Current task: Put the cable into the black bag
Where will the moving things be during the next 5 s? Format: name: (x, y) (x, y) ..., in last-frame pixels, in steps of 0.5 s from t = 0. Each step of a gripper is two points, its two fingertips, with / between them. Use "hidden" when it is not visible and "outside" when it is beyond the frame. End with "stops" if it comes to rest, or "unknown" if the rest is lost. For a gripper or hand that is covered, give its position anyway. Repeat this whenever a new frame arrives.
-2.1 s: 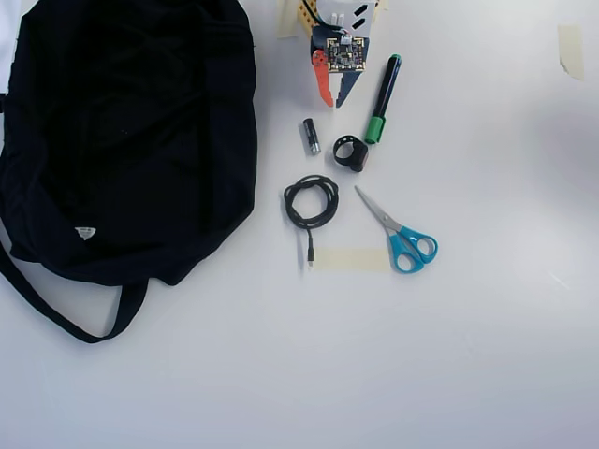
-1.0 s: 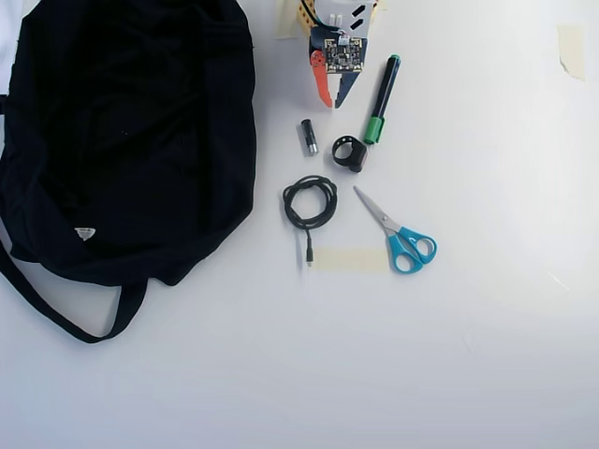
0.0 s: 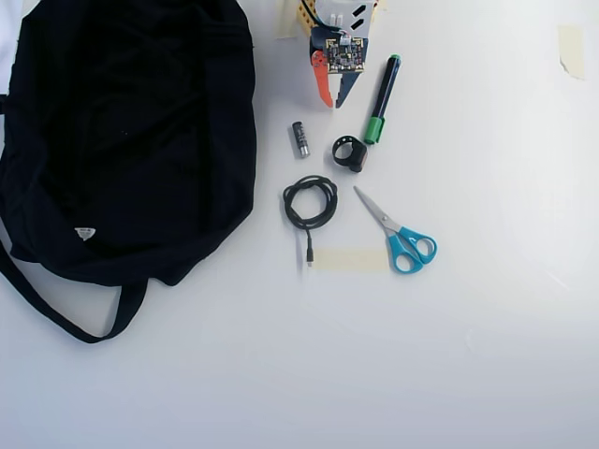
gripper: (340, 110)/(340, 110) (340, 110)/(340, 110) (340, 110)/(340, 110) (347, 131)/(347, 131) (360, 162)/(360, 162) (371, 246)/(370, 246) (378, 291)/(378, 291) (386, 290)/(386, 290) (377, 234)/(377, 234) (367, 187)/(367, 187) (341, 174)/(341, 174)

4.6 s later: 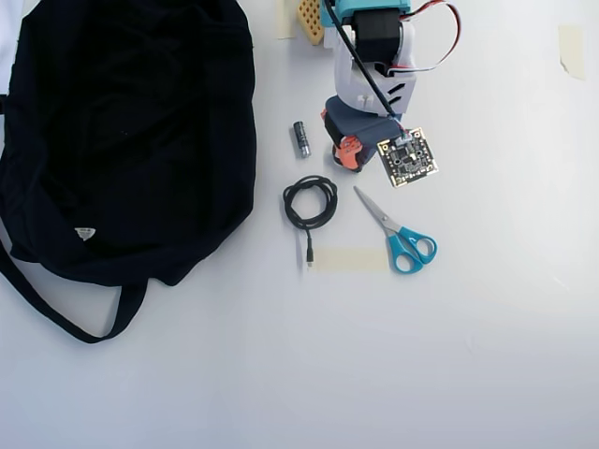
coiled black cable: (310, 206) (310, 206) (310, 206) (310, 206) (310, 206) (310, 206) (310, 206) (310, 206) (326, 198) (328, 198) (339, 197)
gripper: (365, 182)/(365, 182) (338, 177)/(338, 178) (333, 199)/(322, 211) (323, 209)/(312, 220) (320, 221)/(309, 233) (319, 226)/(302, 244) (320, 223)/(303, 241) (318, 223)/(302, 241) (317, 222)/(315, 224) (318, 223)/(317, 225) (326, 222)/(325, 223)

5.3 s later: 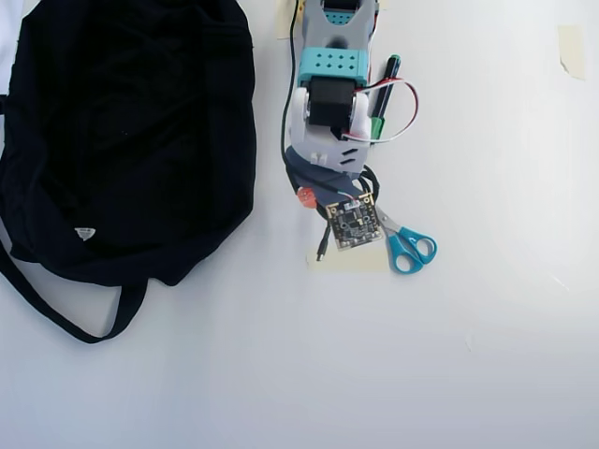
coiled black cable: (345, 197) (355, 215) (340, 189) (326, 162) (264, 136) (182, 84) (148, 74) (149, 86) stops
gripper: (330, 221)/(329, 222) (338, 224)/(336, 224) (345, 200)/(344, 200) (319, 173)/(317, 173) (255, 152)/(253, 152) (146, 59)/(144, 58) (132, 64)/(108, 41) (253, 137)/(250, 136) (323, 143)/(323, 143) (331, 130)/(331, 130) (334, 121)/(334, 121)

